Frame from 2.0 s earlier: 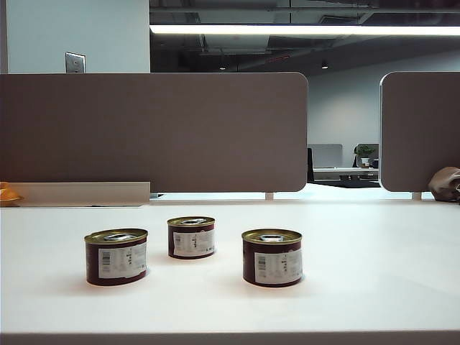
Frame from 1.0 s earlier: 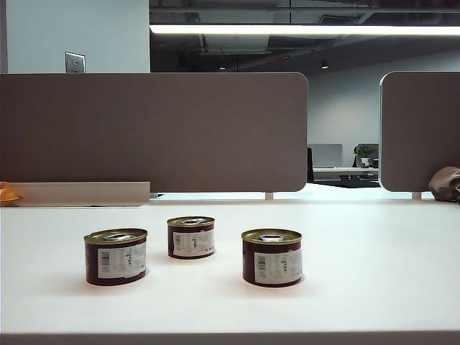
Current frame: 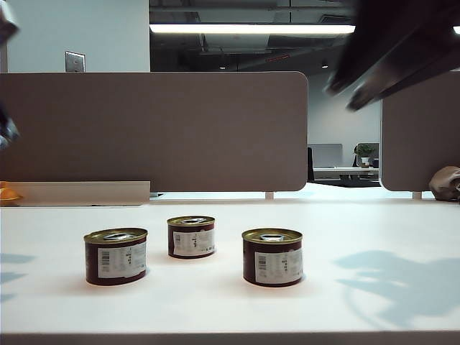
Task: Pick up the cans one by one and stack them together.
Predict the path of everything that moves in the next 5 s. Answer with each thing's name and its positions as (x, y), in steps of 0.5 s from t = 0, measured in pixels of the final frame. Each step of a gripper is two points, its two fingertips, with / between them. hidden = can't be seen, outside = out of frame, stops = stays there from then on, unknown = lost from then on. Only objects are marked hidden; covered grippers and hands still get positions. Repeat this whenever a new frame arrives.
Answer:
dark red can with white label: (116, 257) (116, 257) (116, 257) (116, 257) (116, 257) (114, 256) (116, 252) (123, 252) stops
dark red can with white label: (272, 257) (272, 257) (272, 257) (273, 257) (280, 256) (281, 255) (282, 254) (272, 251) (271, 251) (271, 251) (265, 248)
robot's left gripper: (1, 148)/(13, 140) (28, 174)/(46, 167) (52, 183)/(81, 171) (59, 215)/(97, 200) (88, 240)/(133, 223) (81, 268)/(131, 256) (109, 245)/(146, 235) (116, 251)/(149, 241) (115, 251)/(148, 242) stops
robot's right gripper: (330, 93)/(349, 109) (269, 164)/(322, 181) (246, 217)/(306, 228) (238, 239)/(290, 241) (252, 252)/(297, 252) (272, 261)/(318, 260) (275, 261)/(316, 260) (268, 257)/(308, 256) (234, 246)/(295, 247) (242, 263)/(293, 261) (243, 253)/(279, 253)

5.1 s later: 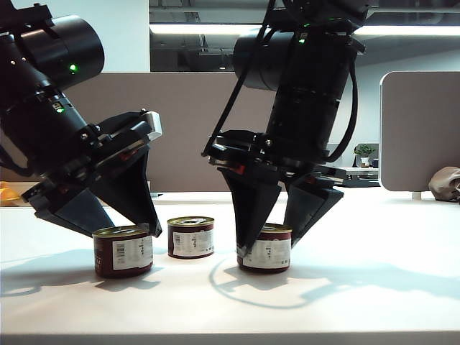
dark red can with white label: (124, 252) (114, 254) (100, 255) (94, 243) (131, 187) (151, 187) (175, 182) (191, 196) (190, 204) stops
dark red can with white label: (264, 248) (252, 224) (237, 199) (225, 179) (240, 181) (263, 162) (275, 156) (290, 141) (288, 139) (274, 132) (232, 140)
robot's left gripper: (113, 253)/(146, 244) (110, 252)/(143, 243) (93, 252)/(127, 243) (87, 243)/(122, 234) (125, 182)/(157, 171) (145, 185)/(175, 173) (166, 182)/(194, 169) (186, 192)/(215, 179) (183, 201)/(214, 189) (186, 163)/(212, 151) (115, 119)/(117, 118)
robot's right gripper: (243, 253)/(279, 253) (230, 225)/(265, 227) (219, 204)/(253, 208) (204, 180)/(238, 186) (225, 185)/(258, 188) (246, 163)/(278, 167) (252, 163)/(285, 167) (269, 143)/(301, 147) (272, 142)/(304, 147) (255, 134)/(286, 142) (208, 135)/(241, 147)

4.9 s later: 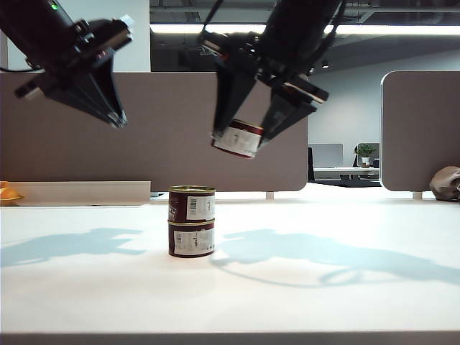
dark red can with white label: (237, 138) (203, 151) (196, 164) (195, 169) (195, 172) stops
robot's left gripper: (124, 129)/(126, 127) (97, 108)/(99, 107) (92, 102)/(95, 100) (90, 103)/(93, 102) (90, 104)/(92, 102) (83, 74)/(86, 73) (57, 4)/(60, 2) outside outside outside outside
robot's right gripper: (220, 135)/(252, 147) (179, 146)/(212, 160) (174, 163)/(208, 176) (175, 165)/(214, 178) (165, 168)/(221, 186) (165, 149)/(222, 170) (196, 71)/(216, 83) outside outside outside outside

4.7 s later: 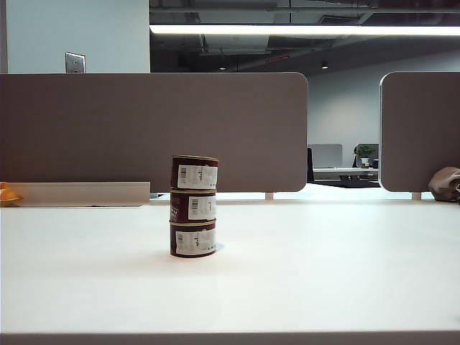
robot's right gripper: outside outside/(381, 0) (382, 18)/(383, 20) (408, 24)/(410, 25) outside outside outside outside outside outside outside

